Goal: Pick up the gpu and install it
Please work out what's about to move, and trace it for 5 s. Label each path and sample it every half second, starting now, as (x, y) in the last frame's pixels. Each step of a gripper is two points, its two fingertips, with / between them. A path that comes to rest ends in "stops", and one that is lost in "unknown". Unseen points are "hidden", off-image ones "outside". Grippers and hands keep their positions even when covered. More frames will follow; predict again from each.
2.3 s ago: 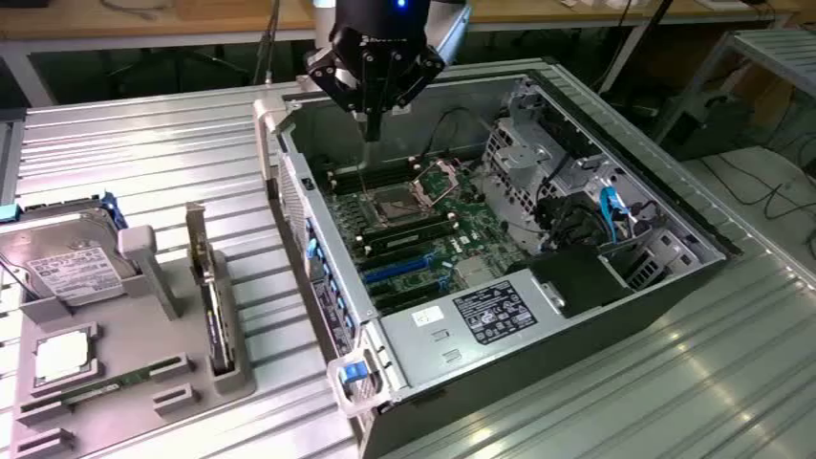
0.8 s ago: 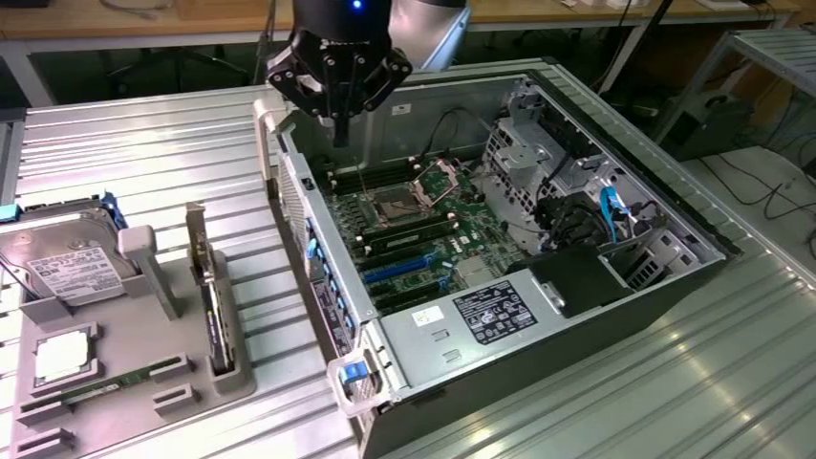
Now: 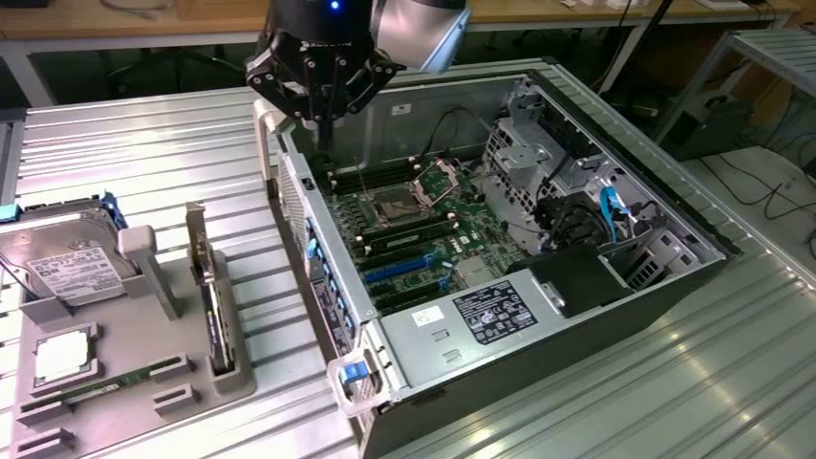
gripper: (325, 143)/(324, 143) (316, 145)/(315, 145) (307, 147)/(306, 147) (298, 149)/(297, 149) (289, 153)/(288, 153) (282, 158)/(281, 158) (275, 164)/(275, 164) (266, 170)/(266, 170) (260, 176)/(259, 176) (255, 184)/(254, 184) (250, 192)/(249, 192)

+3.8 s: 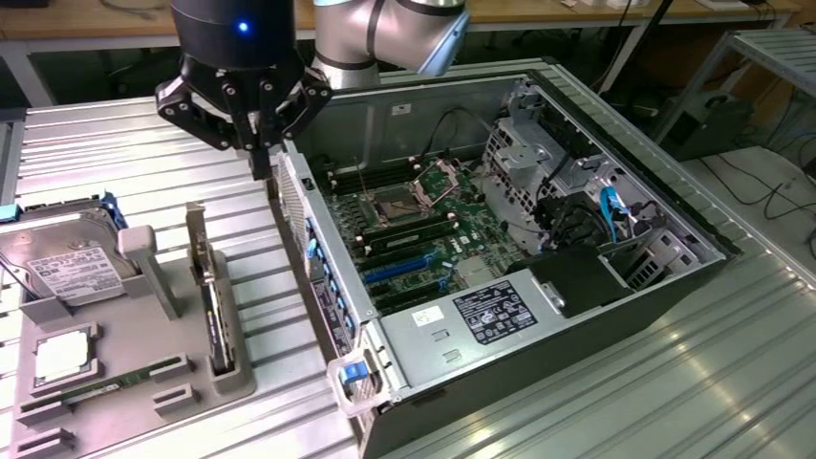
gripper: (262, 173)/(262, 173) (257, 180)/(256, 180) (252, 189)/(252, 189) (245, 195)/(244, 195) (237, 200)/(236, 201) (230, 206)/(229, 207) (219, 212)/(219, 212) (200, 217)/(199, 217) (180, 221)/(179, 221) (171, 223)/(170, 223) (171, 223)/(170, 223)

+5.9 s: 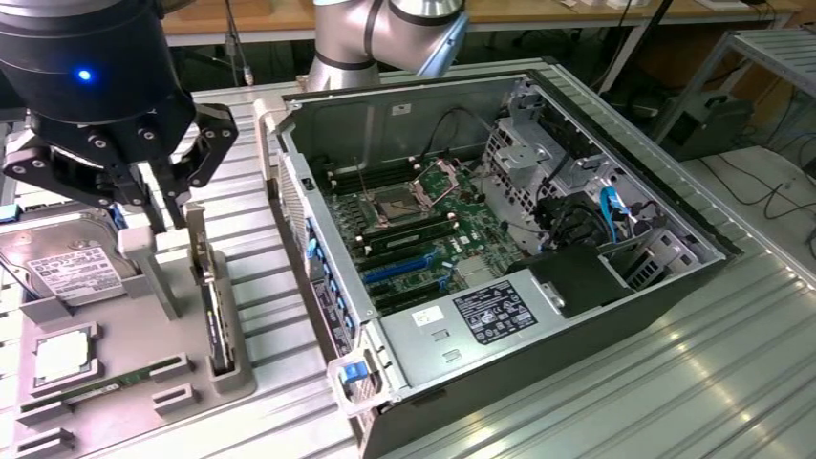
gripper: (175, 222)/(166, 224) (192, 217)/(148, 228) (202, 213)/(134, 229) (205, 214)/(128, 233) (207, 219)/(133, 240) (209, 225)/(136, 248) (210, 233)/(139, 256) (213, 242)/(143, 264) (215, 248)/(146, 271) (217, 254)/(149, 277) (219, 261)/(152, 285)

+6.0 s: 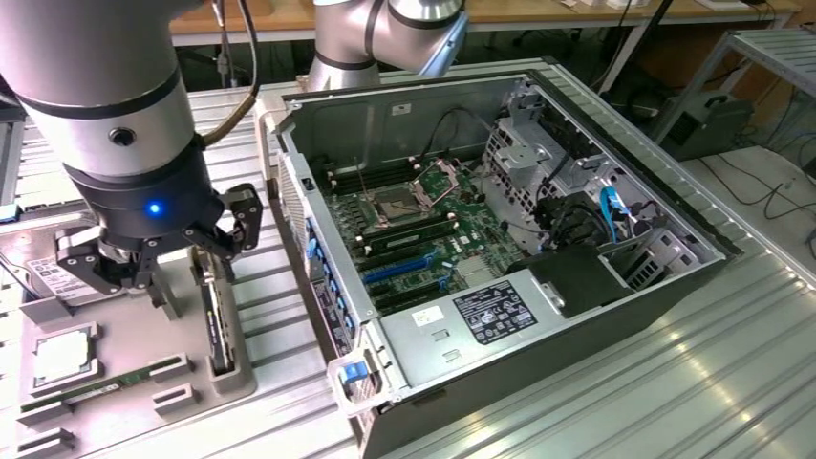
gripper: (226, 275)/(163, 297) (230, 281)/(168, 301) (233, 287)/(171, 308) (234, 292)/(174, 312) (236, 297)/(177, 317) (237, 302)/(179, 321) (238, 306)/(182, 325) stops

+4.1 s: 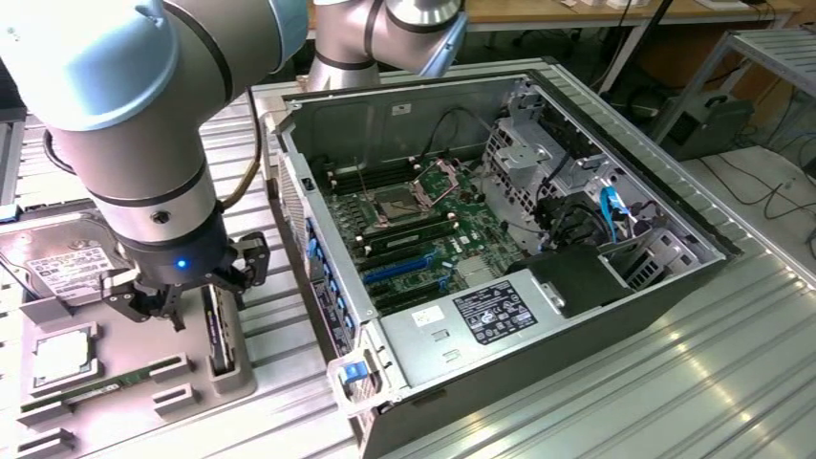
gripper: (239, 305)/(184, 323) (239, 307)/(186, 325) (239, 308)/(186, 325) (239, 308)/(186, 325) (234, 311)/(194, 324) (231, 311)/(197, 322) (231, 310)/(198, 320) (228, 311)/(201, 319) stops

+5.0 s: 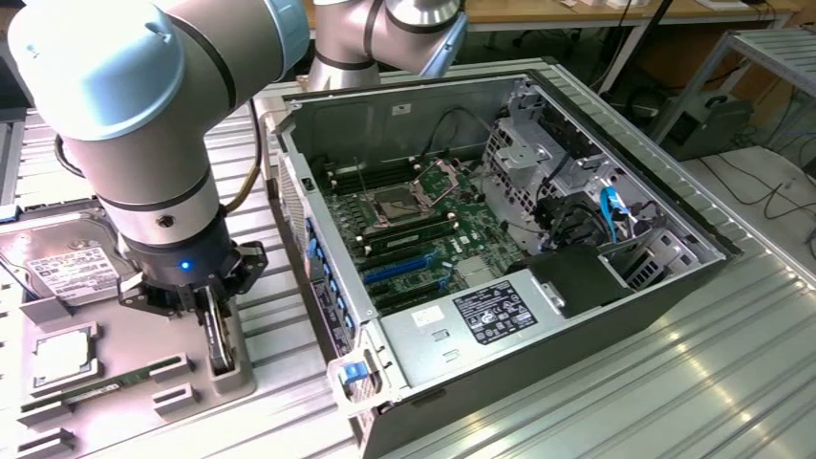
graphics card with metal bracket: (212, 310) (212, 310) (211, 308) (210, 306) (207, 300) (203, 291) (198, 282) (193, 273) (188, 262) (183, 249) (178, 237)
gripper: (224, 313)/(206, 318) (224, 313)/(206, 318) (223, 312)/(206, 318) (221, 306)/(203, 312) (218, 298)/(199, 303) (215, 289)/(196, 295) (212, 281)/(192, 287) (208, 271)/(187, 277) (204, 261)/(183, 267) (199, 247)/(177, 252) (193, 232)/(170, 238)

